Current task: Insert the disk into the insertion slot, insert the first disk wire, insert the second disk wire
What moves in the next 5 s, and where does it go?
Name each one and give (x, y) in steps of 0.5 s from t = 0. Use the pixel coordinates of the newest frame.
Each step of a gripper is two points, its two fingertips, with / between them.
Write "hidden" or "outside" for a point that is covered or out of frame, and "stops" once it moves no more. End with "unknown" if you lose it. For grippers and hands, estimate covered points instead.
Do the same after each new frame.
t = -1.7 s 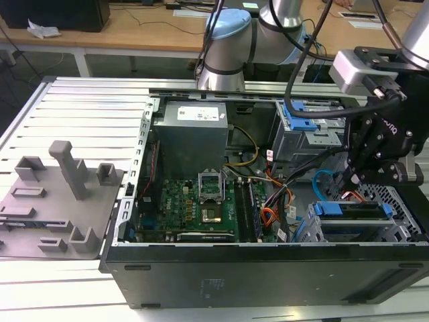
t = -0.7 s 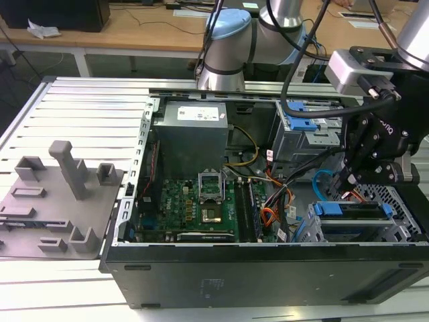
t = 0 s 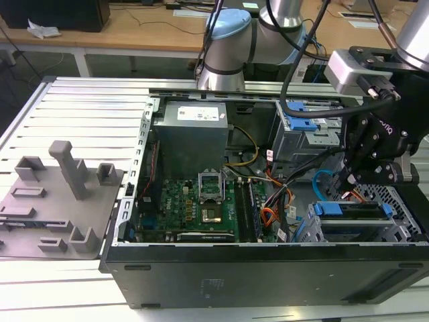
gripper: (344, 182)/(344, 183) (341, 177)/(347, 188) (335, 177)/(341, 188) (333, 173)/(338, 184) (330, 166)/(335, 177) (327, 162)/(333, 172) (326, 159)/(331, 169) (326, 159)/(332, 169) (324, 155)/(330, 165) (321, 150)/(327, 159) (319, 147)/(325, 156)

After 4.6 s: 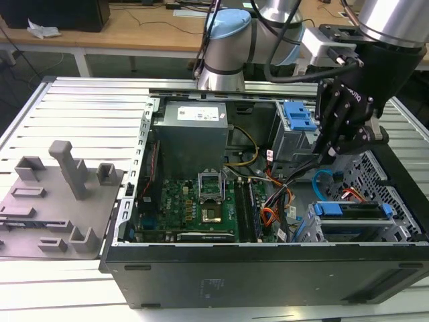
gripper: (321, 149)/(326, 159) (319, 147)/(325, 156) (320, 148)/(326, 157) (326, 158)/(333, 167) (330, 160)/(338, 168) (334, 161)/(342, 170) (335, 165)/(343, 174) (335, 168)/(344, 177) (338, 171)/(341, 174) (340, 175)/(343, 177) (343, 183)/(346, 186)

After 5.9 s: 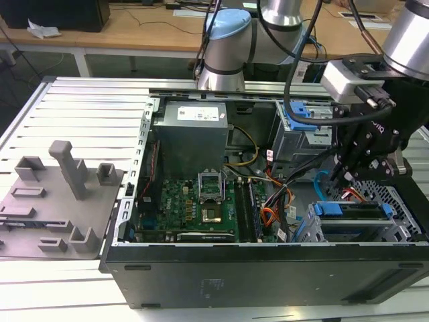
blue SATA cable: (322, 182) (325, 183) (329, 185) (333, 188) (337, 188) stops
gripper: (338, 176)/(341, 179) (344, 177)/(346, 180) (349, 185)/(351, 188) (353, 192)/(355, 195) (357, 194)/(359, 197) (357, 194)/(359, 198) (359, 196)/(360, 199) (358, 198)/(360, 201) (357, 198)/(360, 202) (362, 188)/(367, 196) (373, 180)/(373, 181)

